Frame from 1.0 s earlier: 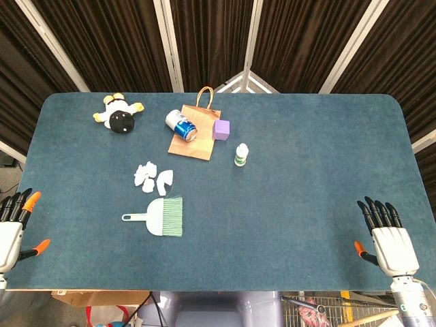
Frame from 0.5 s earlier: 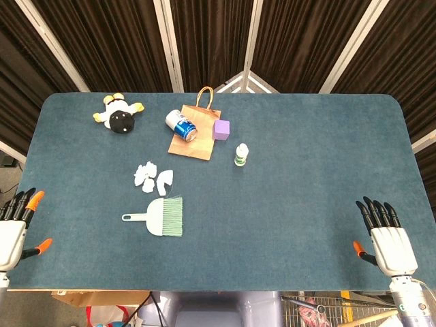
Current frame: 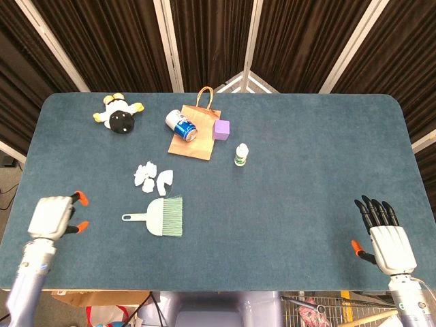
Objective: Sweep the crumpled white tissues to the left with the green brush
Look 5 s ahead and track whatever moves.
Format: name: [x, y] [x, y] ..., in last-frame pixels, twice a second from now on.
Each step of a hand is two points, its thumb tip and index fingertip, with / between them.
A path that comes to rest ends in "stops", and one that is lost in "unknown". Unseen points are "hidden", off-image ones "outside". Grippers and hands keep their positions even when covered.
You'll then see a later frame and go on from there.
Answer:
green hand brush: [158, 217] [158, 217] [158, 217] [158, 217] [160, 212] [166, 192] [168, 180] [157, 174] [121, 168] [115, 166] [150, 173]
ragged crumpled white tissue: [140, 176] [140, 176] [140, 176] [140, 176] [140, 176] [140, 176] hidden hidden hidden [127, 177] [127, 177]
balled white tissue: [149, 185] [149, 185] [149, 185] [149, 185] [149, 185] [149, 185] [149, 185] [149, 185] [138, 187] [123, 194] [122, 201]
curved folded white tissue: [164, 181] [164, 181] [164, 181] [164, 181] [164, 181] [164, 181] [164, 181] [164, 181] hidden [116, 178] [116, 178]
left hand: [87, 223]/[87, 204] [129, 223]/[131, 208] [138, 223]/[140, 209] [139, 221]/[139, 212] [139, 213]/[140, 203] [144, 193]/[146, 182] [150, 178]/[152, 167] [141, 170]/[143, 160] [104, 165]/[106, 155] [94, 164]/[96, 154] [130, 170]/[133, 161]

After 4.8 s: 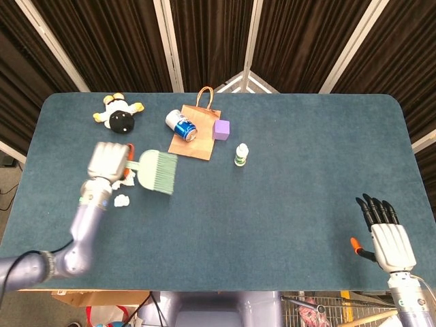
green hand brush: [150, 170] [149, 178] [77, 166] [98, 171] [112, 182] [79, 177] [73, 165] [112, 193] [89, 185] [80, 174] [110, 207]
small crumpled white tissue: hidden [142, 170] [115, 163] hidden [112, 161] [112, 161] [115, 163] stops
ragged crumpled white tissue: [127, 177] [127, 177] [127, 177] [127, 177] [127, 177] [116, 179] [111, 180] stops
balled white tissue: [122, 201] [122, 201] [122, 201] [122, 201] [122, 201] [122, 201] [122, 201] hidden [106, 191] stops
curved folded white tissue: [116, 178] hidden [99, 176] [86, 186] hidden [80, 189] [80, 189] hidden [80, 189] stops
left hand: [129, 167]/[131, 157] [133, 174]/[135, 166] [54, 167]/[55, 157] [76, 171]/[77, 162] [91, 182]/[92, 172] [57, 179]/[57, 169] [49, 167]/[49, 158] [90, 191]/[92, 181] [66, 184]/[68, 175] [56, 177]/[56, 166] [86, 209]/[88, 196]

